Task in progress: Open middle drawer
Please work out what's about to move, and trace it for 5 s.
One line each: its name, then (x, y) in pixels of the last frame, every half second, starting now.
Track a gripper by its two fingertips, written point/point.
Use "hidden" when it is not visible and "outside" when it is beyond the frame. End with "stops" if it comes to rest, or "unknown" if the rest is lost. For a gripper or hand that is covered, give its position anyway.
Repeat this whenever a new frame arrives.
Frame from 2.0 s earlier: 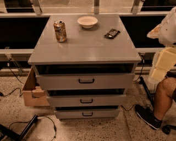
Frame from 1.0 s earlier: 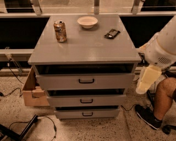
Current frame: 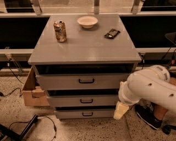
grey drawer with black handle: (86, 99) (86, 99) (86, 99) (86, 99) (86, 99) (86, 99) (86, 99) (86, 100) (87, 102) (87, 105) (87, 103)
robot gripper: (116, 118)/(121, 83) (114, 119)/(118, 87) (114, 119)/(119, 87) (109, 120)/(112, 90) (105, 119)/(106, 92) (106, 118)/(105, 93) (105, 116)/(105, 93) (105, 110)/(105, 96) (109, 106)/(109, 101) (109, 113)/(109, 104) (109, 118)/(109, 99)

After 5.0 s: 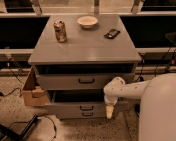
grey drawer with black handle: (87, 103) (87, 104) (87, 107) (87, 113) (87, 113) (87, 112) (87, 112) (87, 112) (87, 115) (87, 120) (87, 123)
robot gripper: (109, 118)/(109, 99) (108, 121)/(108, 101) (107, 125)/(108, 109) (107, 127)/(108, 121) (107, 127)/(107, 120) (107, 129)/(107, 117) (108, 133)/(108, 112) (109, 138)/(109, 114) (110, 140)/(110, 122) (110, 140)/(110, 131) (110, 140)/(110, 133)

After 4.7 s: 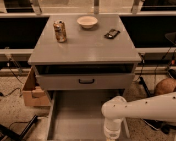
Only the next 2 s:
robot gripper: (110, 140)/(110, 133) (110, 140)/(110, 133) (111, 140)/(111, 130) (116, 138)/(115, 121) (127, 131)/(125, 102)

